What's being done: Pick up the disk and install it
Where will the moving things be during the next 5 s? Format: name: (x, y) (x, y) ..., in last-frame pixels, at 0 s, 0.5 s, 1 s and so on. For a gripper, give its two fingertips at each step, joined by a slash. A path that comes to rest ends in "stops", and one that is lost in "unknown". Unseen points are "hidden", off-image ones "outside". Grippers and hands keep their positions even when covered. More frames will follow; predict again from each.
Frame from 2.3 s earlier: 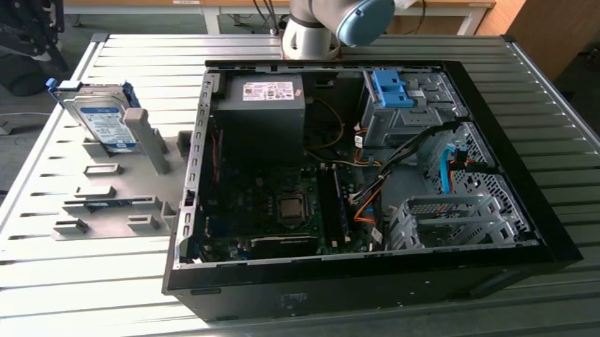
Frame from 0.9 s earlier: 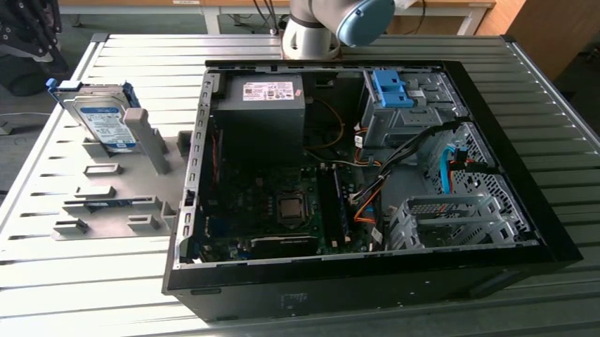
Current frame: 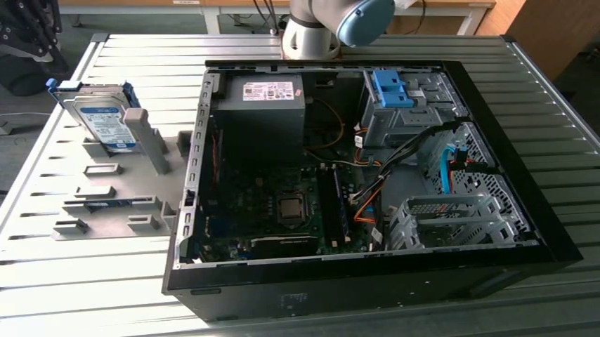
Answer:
gripper: (67, 73)/(66, 73) (68, 71)/(66, 74) (69, 70)/(64, 76) (70, 68)/(63, 78) (70, 68)/(63, 78) (70, 68)/(63, 78) (70, 68)/(63, 78) (72, 70)/(66, 80) (72, 72)/(65, 82) stops

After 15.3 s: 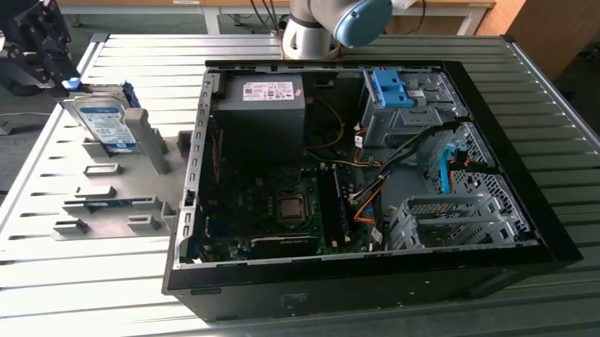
gripper: (76, 79)/(67, 97) (77, 81)/(68, 100) (78, 84)/(69, 102) (80, 87)/(71, 105) (80, 87)/(71, 105) (81, 88)/(72, 106) (82, 90)/(73, 108) (83, 92)/(74, 110) stops

